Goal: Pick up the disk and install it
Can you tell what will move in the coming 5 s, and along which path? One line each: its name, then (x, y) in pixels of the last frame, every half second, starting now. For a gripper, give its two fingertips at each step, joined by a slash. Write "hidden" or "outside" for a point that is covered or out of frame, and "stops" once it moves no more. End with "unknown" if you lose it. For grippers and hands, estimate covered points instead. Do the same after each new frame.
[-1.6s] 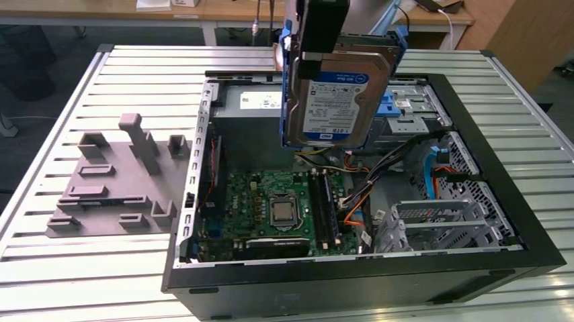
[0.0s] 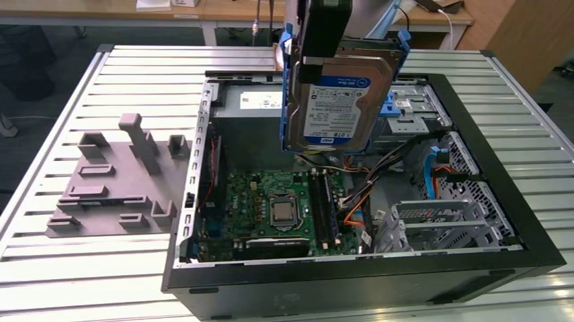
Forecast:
hard drive in blue caddy: (338, 97) (340, 102) (342, 107) (344, 112) (346, 115) (347, 115) (351, 115) (353, 119) (357, 124) (362, 129) (373, 132)
gripper: (309, 64)/(310, 80) (310, 68)/(311, 85) (311, 74)/(312, 92) (312, 80)/(314, 98) (312, 81)/(314, 99) (314, 81)/(315, 99) (319, 81)/(321, 99) (320, 84)/(322, 102) (323, 91)/(325, 110) (328, 95)/(331, 115) (337, 97)/(340, 117)

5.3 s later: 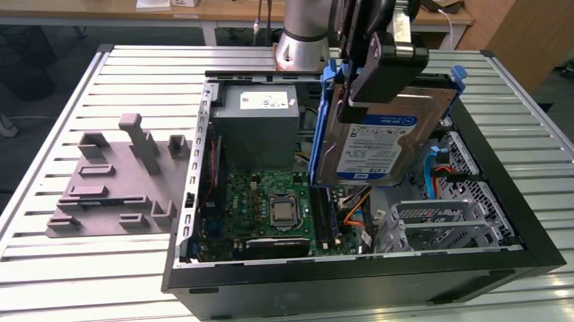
hard drive in blue caddy: (380, 133) (380, 133) (382, 137) (385, 144) (386, 146) (390, 147) (399, 147) (408, 148) (412, 150) (413, 155) (421, 158)
gripper: (347, 98)/(351, 118) (347, 98)/(351, 118) (348, 99)/(352, 120) (350, 108)/(354, 130) (351, 111)/(356, 133) (354, 112)/(359, 134) (364, 114)/(370, 135) (374, 114)/(381, 136) (376, 115)/(383, 137) (378, 121)/(385, 143) (384, 124)/(392, 146)

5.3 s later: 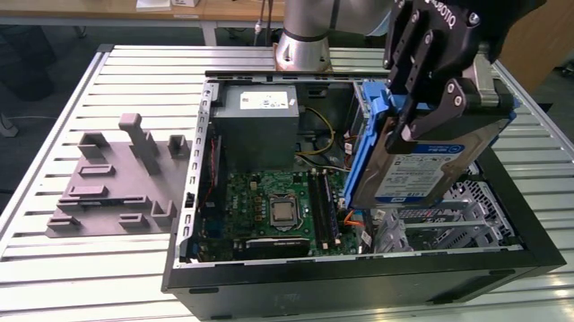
hard drive in blue caddy: (425, 159) (434, 160) (441, 161) (444, 161) (449, 162) (457, 162) (465, 163) (469, 163) (473, 163) (477, 164) (480, 165)
gripper: (390, 125)/(398, 147) (402, 126)/(410, 149) (408, 127)/(417, 149) (408, 127)/(417, 149) (415, 129)/(424, 151) (428, 130)/(438, 152) (433, 130)/(443, 152) (433, 130)/(443, 152) (441, 131)/(452, 153) (446, 132)/(458, 153) (450, 133)/(461, 155)

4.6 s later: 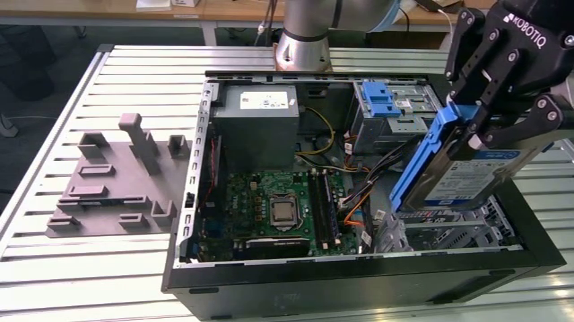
hard drive in blue caddy: (478, 164) (480, 165) (481, 166) (481, 166) (482, 168) (483, 170) (483, 171) stops
gripper: (447, 132)/(459, 154) (450, 133)/(462, 155) (450, 134)/(462, 156) (450, 135)/(462, 156) (451, 136)/(463, 158) (453, 138)/(464, 159) (455, 139)/(466, 160) (455, 140)/(466, 161) stops

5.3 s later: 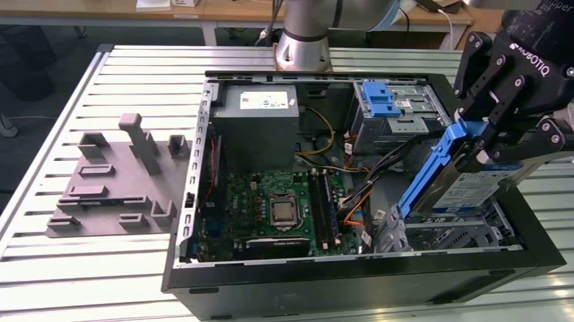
hard drive in blue caddy: (482, 176) (480, 177) (478, 179) (477, 180) (476, 182) (474, 183) (472, 185) (471, 187) stops
gripper: (455, 145)/(466, 166) (454, 147)/(465, 168) (452, 149)/(463, 170) (451, 150)/(462, 171) (450, 152)/(460, 173) (448, 155)/(458, 175) (446, 157)/(456, 178) (444, 160)/(454, 180) (444, 161)/(454, 181) stops

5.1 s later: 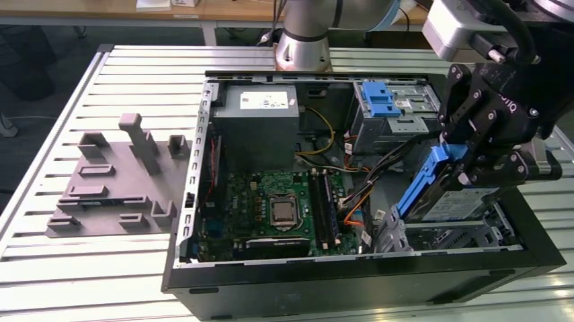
hard drive in blue caddy: (467, 191) (467, 192) (466, 192) (466, 193) (465, 193) (464, 195) (463, 197) (461, 199) (459, 200) stops
gripper: (441, 164)/(451, 185) (440, 165)/(450, 186) (440, 166)/(449, 186) (439, 167)/(449, 187) (439, 167)/(448, 188) (437, 169)/(447, 189) (435, 172)/(445, 192) (434, 174)/(443, 194) (433, 175)/(442, 195) (431, 177)/(440, 197) (430, 179)/(438, 199)

